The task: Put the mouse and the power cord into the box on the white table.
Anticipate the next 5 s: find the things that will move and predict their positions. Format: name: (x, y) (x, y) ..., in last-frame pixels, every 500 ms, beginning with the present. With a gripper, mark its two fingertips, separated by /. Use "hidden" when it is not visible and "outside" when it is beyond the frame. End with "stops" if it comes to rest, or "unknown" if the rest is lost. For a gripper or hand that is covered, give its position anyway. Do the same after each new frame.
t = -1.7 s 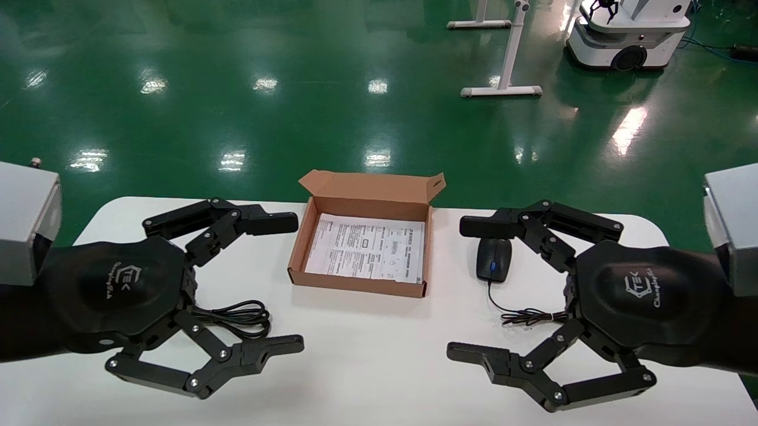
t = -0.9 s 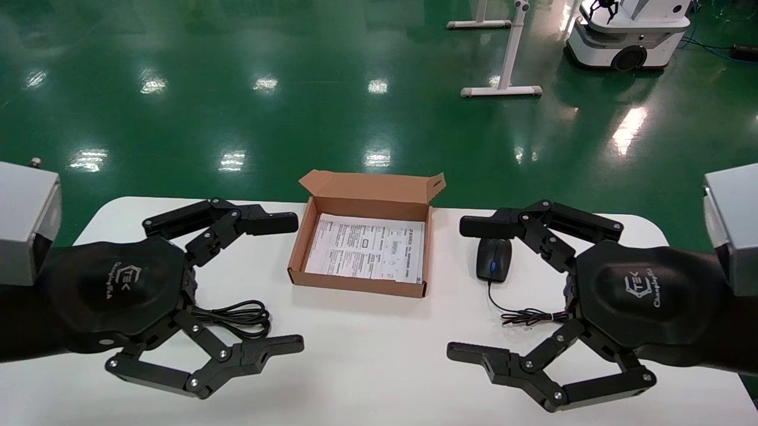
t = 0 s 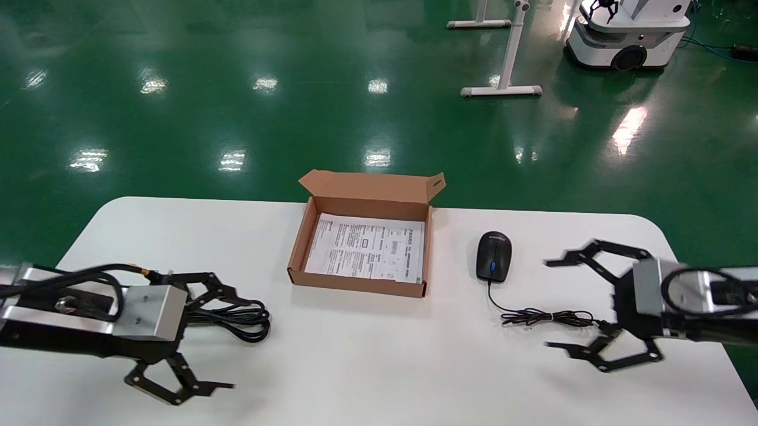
black wired mouse: (495, 263) (495, 263) (495, 263) (495, 263) (495, 263) (495, 263) (493, 261) (491, 258) (482, 208) (434, 151) (354, 185)
black bundled power cord: (220, 318) (220, 318) (220, 318) (220, 318) (220, 318) (220, 318) (220, 319) (223, 306) (209, 173) (184, 4) hidden
robot's left gripper: (226, 379)/(243, 314) (180, 364)/(202, 310) (183, 344)/(203, 295) (186, 342)/(203, 294) (188, 343)/(205, 295) (191, 340)/(206, 299) (197, 332)/(206, 309) (204, 317)/(206, 310) (192, 212)/(192, 207) outside outside
robot's right gripper: (552, 338)/(551, 274) (587, 361)/(576, 302) (572, 337)/(566, 285) (561, 327)/(558, 278) (556, 333)/(553, 285) (555, 329)/(551, 289) (551, 319)/(549, 298) (550, 307)/(550, 301) (548, 200)/(549, 196) (456, 78)/(457, 73) (394, 133)/(394, 128)

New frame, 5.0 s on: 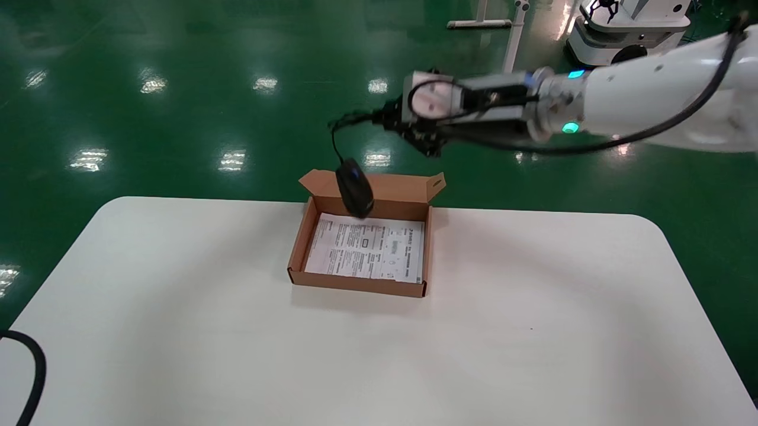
black wired mouse: (354, 185) (341, 204) (327, 223) (317, 239) (323, 243) stops
black bundled power cord: hidden hidden hidden hidden (269, 23) (323, 102) (373, 197) (384, 209) (379, 213) (375, 219) (375, 219)
robot's left gripper: outside outside outside outside (252, 40)/(251, 34) (303, 123)/(303, 118) (357, 201)/(357, 197) (361, 211)/(362, 207) (356, 197)/(357, 192) (361, 206)/(362, 190) (371, 221)/(365, 183)
robot's right gripper: (394, 133)/(394, 128) (379, 203)/(378, 199) (367, 233)/(366, 229) (365, 235)/(364, 230) (390, 209)/(388, 191) (455, 162)/(458, 121) (540, 165)/(547, 114) (549, 169)/(557, 116) (544, 169)/(553, 116) (534, 173)/(544, 120) (497, 192)/(512, 138)

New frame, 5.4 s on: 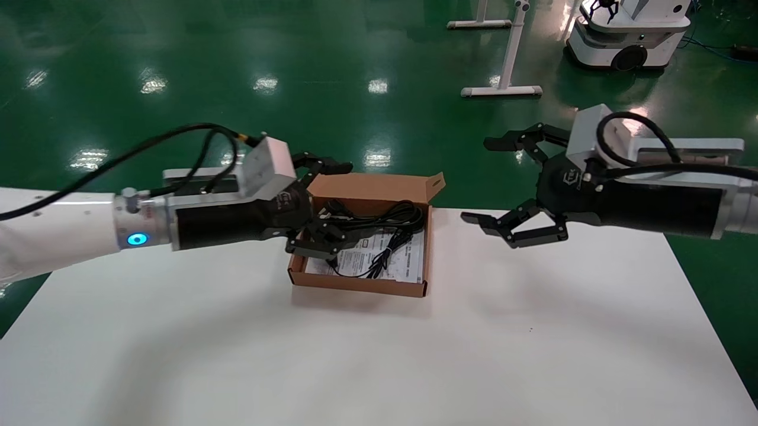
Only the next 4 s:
robot's left gripper: (365, 227)/(351, 178) (337, 247)/(322, 184) (293, 315)/(289, 225) (280, 343)/(281, 242) (282, 337)/(282, 239) stops
robot's right gripper: (476, 209)/(494, 153) (465, 244)/(482, 178) (469, 313)/(478, 225) (475, 351)/(478, 249) (473, 341)/(478, 243) stops

